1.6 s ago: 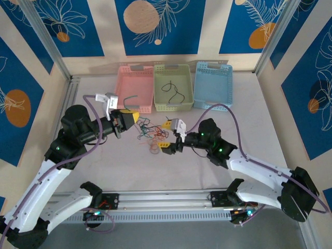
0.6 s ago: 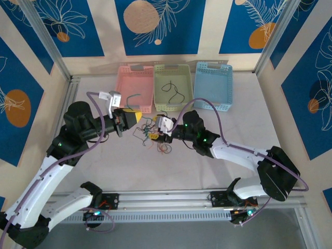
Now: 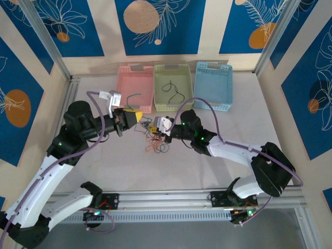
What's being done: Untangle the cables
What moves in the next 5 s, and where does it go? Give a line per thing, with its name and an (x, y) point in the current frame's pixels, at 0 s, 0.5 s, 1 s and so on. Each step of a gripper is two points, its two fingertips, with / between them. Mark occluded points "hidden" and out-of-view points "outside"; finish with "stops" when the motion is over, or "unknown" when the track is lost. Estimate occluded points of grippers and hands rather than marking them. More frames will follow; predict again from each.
green cable: (138, 114) (132, 116) (129, 116) (128, 114) (126, 112) (124, 107) (124, 107) (123, 107) (122, 107) (123, 106) (112, 104)
long black cable: (156, 141) (154, 141) (155, 143) (158, 146) (161, 149) (150, 145) (148, 144) (147, 144) (146, 144) (146, 143) (150, 140)
tangle of orange, green and black cables: (153, 138) (150, 141) (150, 144) (153, 148) (155, 151) (144, 148) (144, 148) (145, 148) (145, 149) (145, 148) (148, 145)
robot's left gripper: (141, 112)/(141, 113) (130, 111)/(130, 111) (119, 111)/(119, 111) (109, 113)/(109, 113) (119, 107)/(120, 107) (120, 100)/(121, 100) (121, 100)/(121, 100) (122, 100)/(122, 100) (122, 100)/(122, 100) (123, 100)/(124, 100) (109, 99)/(109, 100)
robot's right gripper: (150, 128)/(150, 127) (152, 132)/(152, 131) (149, 132)/(149, 131) (152, 127)/(152, 127) (155, 131)/(157, 127) (159, 136)/(163, 128) (152, 137)/(157, 128) (141, 142)/(145, 132) (137, 139)/(140, 130) (139, 134)/(139, 134) (149, 127)/(149, 127)

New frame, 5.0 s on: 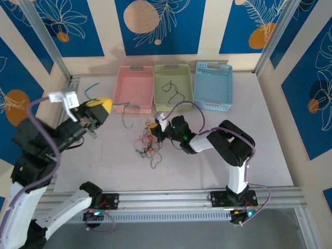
green cable: (111, 105) (123, 87) (130, 77) (130, 82) (131, 87) (132, 88) (134, 87) (139, 93) stops
long black cable: (150, 140) (150, 140) (150, 141) (150, 141) (150, 141) (150, 141) (150, 141) (150, 141) (159, 139) (163, 139) (163, 139)
tangle of orange, green and black cables: (148, 145) (148, 145) (148, 145) (148, 145) (148, 145) (148, 145) (148, 145) (148, 145) (156, 141) (159, 139) (159, 139)
robot's left gripper: (110, 99)/(111, 100) (112, 90)/(112, 90) (130, 60)/(130, 60) (136, 76)/(136, 76) (134, 89)/(134, 89) (130, 96)/(133, 96) (123, 90)/(133, 91) (122, 86)/(133, 86) (124, 107)/(134, 107) (132, 129)/(142, 129) (143, 89)/(154, 93)
robot's right gripper: (149, 127)/(149, 126) (150, 128)/(150, 128) (150, 129)/(150, 129) (150, 129)/(150, 129) (150, 130)/(150, 130) (150, 130)/(150, 130) (150, 130)/(150, 129) (150, 129)/(150, 129) (160, 125)/(160, 125) (169, 126)/(170, 126) (169, 126)/(169, 126)

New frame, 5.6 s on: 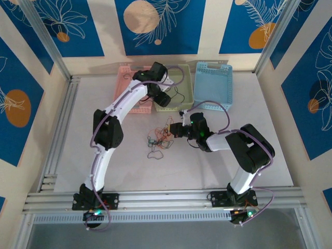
green cable: (139, 93) (139, 93) (139, 93) (138, 94) (137, 94) (135, 94) (131, 93) stops
robot's left gripper: (157, 95)/(165, 102) (155, 98)/(160, 103) (155, 98)/(160, 103) (157, 99)/(160, 102) (158, 99)/(159, 100) (159, 93)/(159, 94) (142, 83)/(142, 83) (144, 94)/(144, 94) (140, 90)/(149, 93) (144, 120)/(153, 123) (151, 141)/(160, 144)

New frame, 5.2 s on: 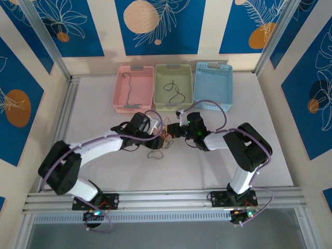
long black cable: (163, 139) (163, 139) (160, 139) (158, 136) (138, 140) (133, 144) (142, 147) (145, 147) (170, 140) (176, 139) (190, 134)
tangle of orange, green and black cables: (159, 140) (159, 140) (158, 140) (156, 140) (131, 151) (121, 158) (130, 158) (132, 158) (142, 158) (144, 157) (175, 149)
robot's left gripper: (154, 139)/(163, 143) (157, 143)/(160, 144) (149, 136)/(149, 136) (137, 129)/(138, 129) (131, 121)/(131, 121) (140, 126)/(141, 126) (150, 129)/(150, 130) (152, 131)/(152, 131) (146, 127)/(156, 134) (144, 142)/(156, 148) (140, 152)/(152, 156)
robot's right gripper: (166, 127)/(166, 127) (166, 127)/(166, 127) (167, 128)/(168, 127) (174, 127)/(175, 127) (176, 127)/(180, 127) (169, 132)/(173, 130) (153, 146)/(156, 139) (143, 138)/(144, 135) (175, 122)/(175, 122) (186, 123)/(186, 123) (192, 101)/(192, 101)

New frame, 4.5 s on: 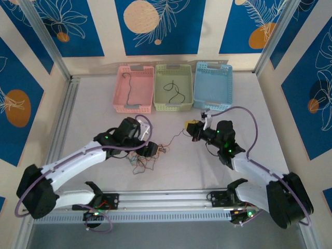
long black cable: (176, 139) (190, 134) (204, 132) (214, 133) (211, 132) (198, 131) (186, 133) (177, 140) (167, 144) (154, 148) (149, 149)
tangle of orange, green and black cables: (144, 157) (175, 149) (194, 144) (196, 145) (185, 145) (156, 145) (137, 144) (134, 144) (133, 144) stops
robot's left gripper: (144, 142)/(156, 148) (140, 153)/(152, 156) (152, 148)/(166, 155) (176, 136)/(190, 145) (184, 142)/(192, 150) (154, 144)/(155, 145) (125, 141)/(126, 141) (128, 144)/(129, 144) (129, 142)/(130, 142) stops
robot's right gripper: (186, 122)/(186, 122) (192, 101)/(192, 101) (196, 106)/(196, 106) (221, 110)/(221, 110) (223, 111)/(223, 111) (225, 112)/(225, 112) (252, 117)/(252, 117) (219, 118)/(219, 118) (176, 129)/(176, 129) (155, 143)/(158, 143) (149, 143)/(154, 143)

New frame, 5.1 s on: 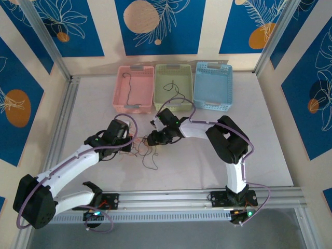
long black cable: (148, 149) (158, 143) (172, 131) (202, 127) (224, 129) (215, 100) (217, 68) (221, 66) (224, 63) (222, 70) (216, 79)
tangle of orange, green and black cables: (131, 144) (130, 144) (118, 135) (106, 130) (109, 136) (120, 139) stops
robot's left gripper: (127, 141)/(128, 141) (125, 141)/(126, 141) (114, 137)/(115, 137) (82, 125)/(83, 125) (107, 130)/(108, 130) (116, 134)/(117, 135) stops
robot's right gripper: (148, 144)/(153, 144) (163, 140)/(163, 140) (225, 117)/(225, 117) (248, 128)/(248, 128) (231, 124)/(231, 124) (228, 73)/(228, 73) (241, 48)/(241, 48) (234, 58)/(234, 58) (241, 37)/(241, 37) (245, 28)/(245, 29) (231, 49)/(236, 55)

